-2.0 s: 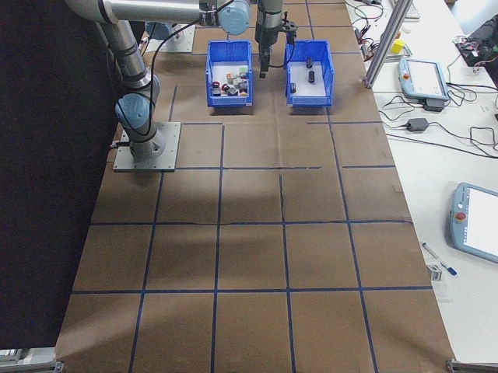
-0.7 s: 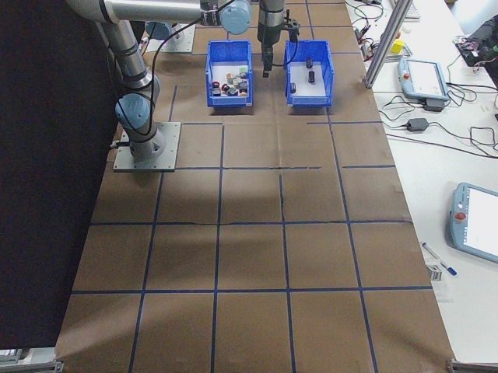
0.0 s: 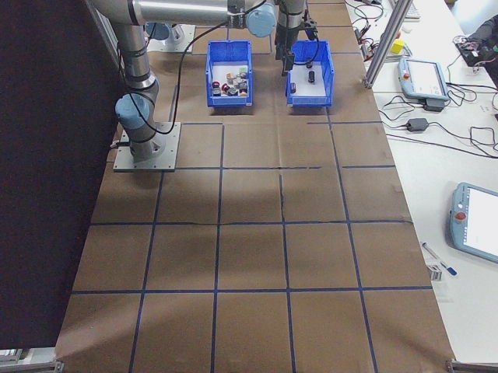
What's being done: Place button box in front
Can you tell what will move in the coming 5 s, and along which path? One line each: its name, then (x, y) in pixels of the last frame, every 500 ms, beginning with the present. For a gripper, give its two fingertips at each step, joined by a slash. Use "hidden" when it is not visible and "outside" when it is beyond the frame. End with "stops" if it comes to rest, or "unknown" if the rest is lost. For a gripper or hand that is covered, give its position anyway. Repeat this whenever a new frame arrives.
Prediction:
blue bin with colorful buttons: (230, 74) (230, 74) (230, 74) (230, 74) (230, 74) (230, 74) (230, 74) (229, 74) (227, 75) (226, 76) (241, 65)
blue bin with black cylinders: (309, 74) (309, 74) (309, 74) (309, 74) (309, 74) (309, 74) (308, 74) (313, 80) (323, 92) (333, 105) (322, 117)
robot's left gripper: outside outside outside outside/(263, 5) (233, 11)/(244, 20) (211, 23)/(228, 29) (206, 39)/(224, 43) (200, 50)/(218, 54) (202, 63)/(209, 65) (204, 70)/(204, 70) (216, 59)/(216, 59)
robot's right gripper: (279, 61)/(284, 76) (289, 55)/(303, 67) (289, 49)/(308, 57) (282, 50)/(302, 54) (281, 55)/(299, 57) (281, 65)/(287, 66) (285, 65)/(287, 65) (296, 59)/(297, 59) (310, 69)/(311, 69) (310, 92)/(312, 92) (294, 110)/(296, 110)

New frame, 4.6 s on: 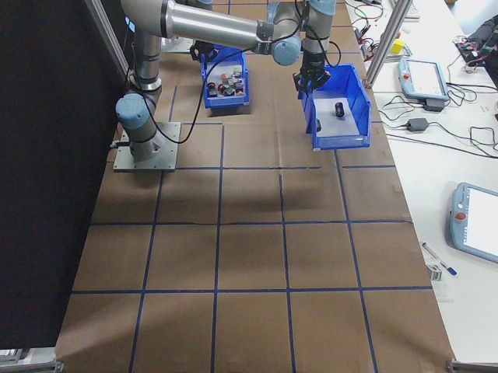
blue bin with colorful buttons: (226, 76) (247, 61) (272, 53) (304, 59) (320, 64) (315, 67) (312, 70) stops
blue bin with black cylinders: (336, 108) (316, 120) (301, 129) (293, 130) (284, 131) (272, 130) (260, 127) (251, 121) (245, 113) (244, 100) (243, 87)
robot's left gripper: (205, 69)/(205, 69) (223, 54)/(223, 54) (254, 46)/(254, 46) (289, 52)/(289, 52) (303, 60)/(303, 60) (297, 63)/(297, 63) (289, 64)/(291, 64) (289, 64)/(295, 64) (284, 62)/(302, 61) (284, 46)/(303, 46) (264, 9)/(278, 15)
robot's right gripper: (307, 97)/(309, 97) (288, 113)/(289, 113) (269, 116)/(270, 116) (264, 117)/(266, 117) (259, 119)/(261, 119) (247, 117)/(249, 117) (234, 115)/(236, 115) (224, 112)/(226, 112) (223, 100)/(225, 100) (225, 87)/(227, 87) (223, 78)/(225, 78)

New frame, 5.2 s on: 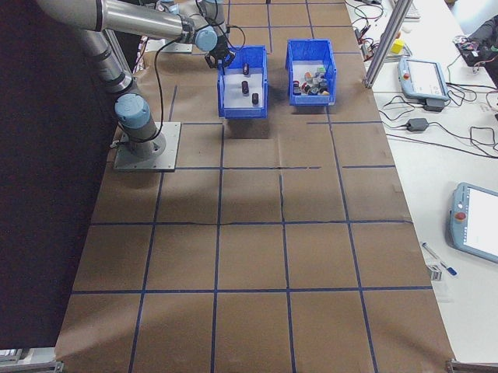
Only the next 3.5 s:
robot's left gripper: outside/(268, 3) outside outside stops
robot's right gripper: (222, 75)/(224, 75) (221, 75)/(222, 75) (215, 74)/(227, 74) (212, 68)/(231, 69) (215, 58)/(235, 59) (235, 60)/(252, 67) (256, 65)/(262, 79) (257, 61)/(256, 76)

